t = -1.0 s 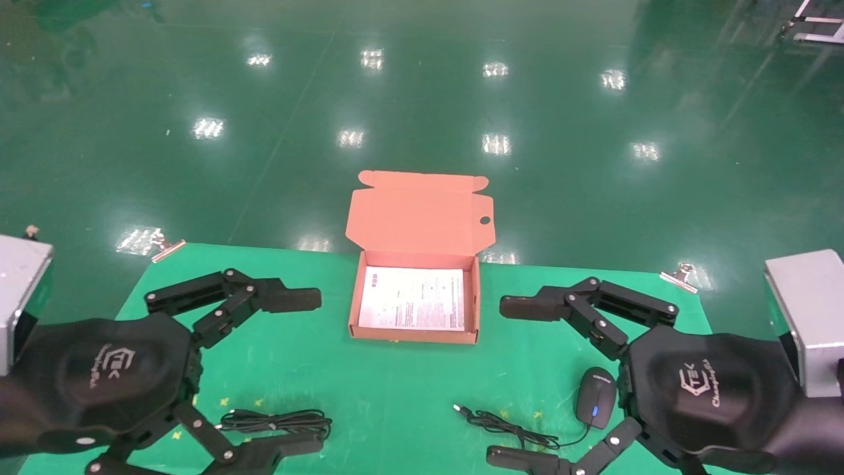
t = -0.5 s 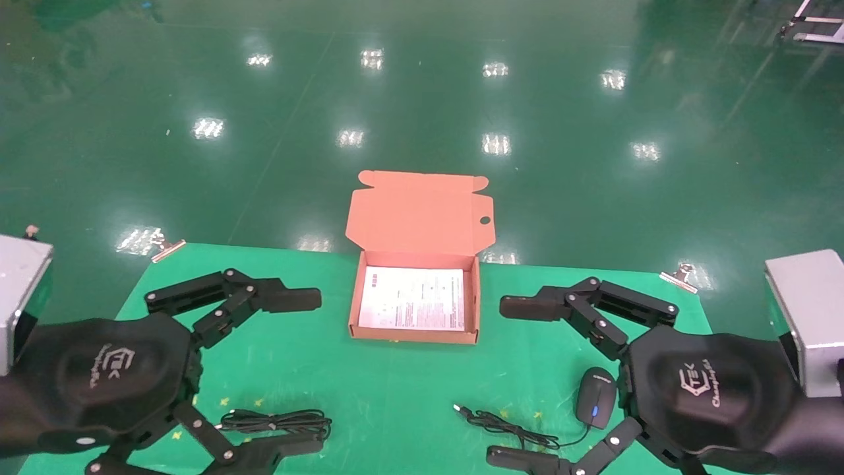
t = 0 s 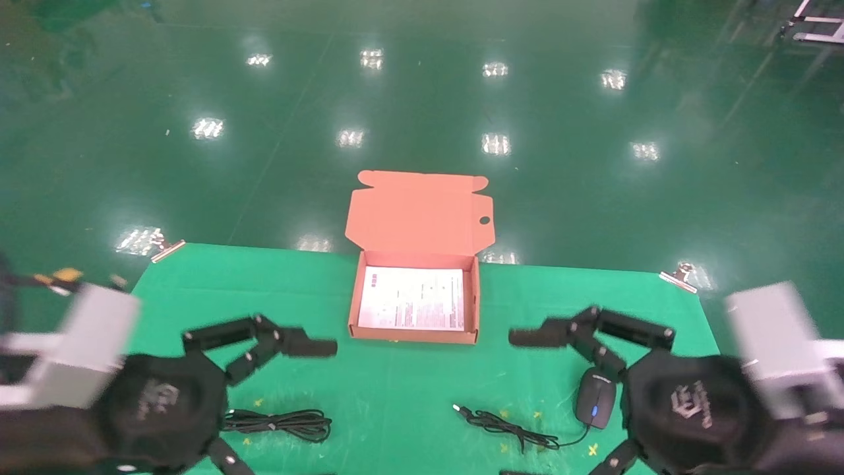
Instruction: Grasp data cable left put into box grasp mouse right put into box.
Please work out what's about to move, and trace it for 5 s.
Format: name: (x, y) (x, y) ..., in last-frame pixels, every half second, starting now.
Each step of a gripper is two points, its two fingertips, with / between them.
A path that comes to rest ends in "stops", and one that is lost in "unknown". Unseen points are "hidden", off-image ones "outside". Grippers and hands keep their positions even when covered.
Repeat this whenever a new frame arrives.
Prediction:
black bundled data cable: (276, 424) (276, 424) (276, 424) (276, 424) (276, 424) (276, 424) (276, 424) (277, 426) (276, 427) (272, 286) (317, 188)
black wired mouse: (595, 397) (595, 397) (595, 397) (595, 397) (595, 397) (595, 397) (595, 397) (595, 397) (595, 395) (580, 323) (482, 160)
robot's left gripper: (325, 470)/(328, 362) outside/(317, 428) outside/(288, 421) (278, 463)/(282, 407) (279, 457)/(279, 405) (274, 462)/(274, 411) (277, 457)/(277, 414) (280, 448)/(280, 424) (279, 428)/(279, 419) (277, 311)/(277, 304) (308, 212)/(307, 205)
robot's right gripper: outside/(515, 368) outside/(553, 445) outside/(584, 431) outside/(559, 428) (556, 472)/(542, 416) (547, 465)/(536, 411) (546, 461)/(536, 415) (541, 451)/(536, 426) (541, 430)/(539, 423) (548, 296)/(547, 293) (478, 148)/(478, 145)

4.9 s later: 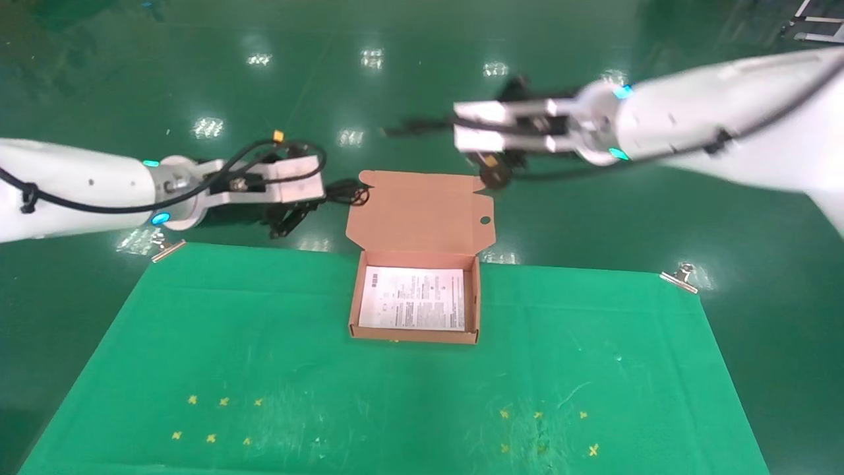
black bundled data cable: (315, 198) (326, 149) (276, 185) (259, 197) (256, 199) (256, 199) (266, 207) (328, 245) (410, 277) (422, 283) (422, 282)
black wired mouse: (493, 162) (438, 152) (435, 212) (429, 263) (413, 298) (399, 315) (398, 318) (404, 318) stops
robot's left gripper: (301, 228)/(300, 221) (318, 167)/(317, 160) (279, 189)/(278, 182) (249, 206)/(248, 198) (249, 206)/(248, 199) (249, 206)/(248, 199) (259, 213)/(258, 206) (318, 254)/(317, 247) (384, 279)/(384, 273) (412, 290)/(413, 284) (408, 292)/(408, 283)
robot's right gripper: (495, 173)/(495, 169) (439, 94)/(439, 89) (427, 140)/(426, 136) (408, 215)/(408, 212) (392, 262)/(392, 258) (420, 284)/(421, 281) (424, 293)/(425, 289) (451, 287)/(455, 275) (514, 282)/(524, 249) (554, 298)/(567, 250) (561, 301)/(574, 250)

